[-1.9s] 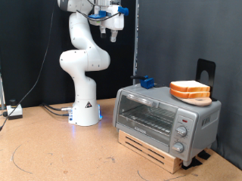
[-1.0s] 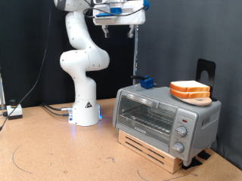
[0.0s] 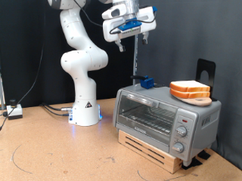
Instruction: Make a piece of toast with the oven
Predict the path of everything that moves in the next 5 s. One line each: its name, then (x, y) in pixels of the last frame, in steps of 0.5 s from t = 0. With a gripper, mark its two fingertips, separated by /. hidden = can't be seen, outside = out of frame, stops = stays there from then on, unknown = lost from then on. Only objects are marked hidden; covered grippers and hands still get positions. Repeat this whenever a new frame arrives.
glass oven door with handle: (145, 117) (145, 117) (145, 117) (145, 117) (145, 117) (145, 117) (144, 118) (139, 123) (136, 126) (138, 124) (138, 124)
gripper: (124, 50)/(143, 44) (127, 57)/(145, 50) (122, 74)/(138, 66) (121, 78)/(137, 69) (116, 89)/(131, 81) (114, 101)/(130, 93) (113, 104)/(129, 97) (102, 111)/(120, 105) (101, 122)/(120, 116) (113, 125)/(132, 117) (114, 124)/(132, 116)

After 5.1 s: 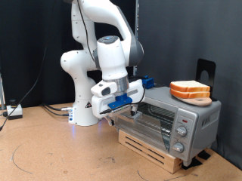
glass oven door with handle: (138, 124) (137, 126) (132, 133) (128, 140) (127, 146) (126, 150) stops
gripper: (114, 124)/(132, 116) (110, 123)/(129, 117) (99, 130)/(120, 126) (91, 143)/(113, 139) (88, 158)/(110, 154) (81, 163)/(102, 159) (67, 155)/(89, 151) (77, 147)/(97, 138) (90, 127)/(106, 114) (91, 114)/(107, 100) (113, 98)/(120, 81)

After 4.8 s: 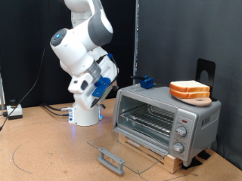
gripper: (104, 107)/(116, 90) (119, 88)/(119, 72) (128, 77)/(123, 62) (136, 61)/(127, 51) (139, 56)/(129, 49) (145, 64)/(134, 58) (145, 70)/(135, 65) (148, 80)/(136, 74) (152, 83)/(140, 78) (153, 84)/(140, 79) (153, 85)/(140, 80)

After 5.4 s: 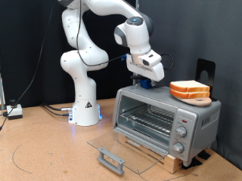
fork with blue grip block: (146, 82) (147, 83) (146, 78) (144, 76) (131, 79) (121, 80) (125, 79) (130, 79) (132, 80) (138, 81) (144, 80)
gripper: (152, 85)/(142, 81) (150, 85)/(144, 82) (149, 78)/(143, 75) (146, 78)/(142, 76) (132, 81)/(132, 80) (117, 82)/(117, 80) (127, 80)/(124, 78) (130, 81)/(127, 80) (132, 82)/(129, 81) (137, 84)/(135, 82) (145, 83)/(142, 81)

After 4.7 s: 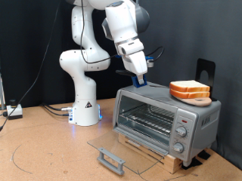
fork with blue grip block: (141, 81) (146, 80) (145, 80) (144, 81) (143, 81) (144, 82) (145, 83) (147, 82) (152, 82) (158, 82) (162, 83)
gripper: (141, 83)/(138, 82) (147, 83)/(143, 81) (147, 83)/(143, 81) (146, 83)/(142, 81) (143, 84)/(140, 82) (144, 85)/(141, 83) (145, 86)/(141, 84) (147, 85)/(143, 83) (150, 83)/(146, 81) (156, 84)/(152, 82) (163, 85)/(159, 83)

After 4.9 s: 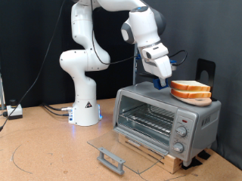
fork with blue grip block: (163, 83) (162, 83) (161, 83) (158, 85) (141, 86) (119, 87) (94, 87) (80, 88) (84, 100) (93, 116) (103, 120)
slice of bread: (190, 86) (189, 84) (188, 81) (185, 82) (170, 83) (149, 84) (125, 85) (112, 87) (115, 100) (120, 115) (129, 119)
gripper: (162, 85)/(158, 83) (163, 86)/(160, 83) (160, 86)/(157, 83) (158, 86)/(155, 83) (141, 89)/(139, 86) (118, 90)/(116, 87) (93, 90)/(92, 86) (76, 91)/(77, 87) (79, 109)/(79, 104) (87, 126)/(86, 120) (101, 126)/(99, 120)

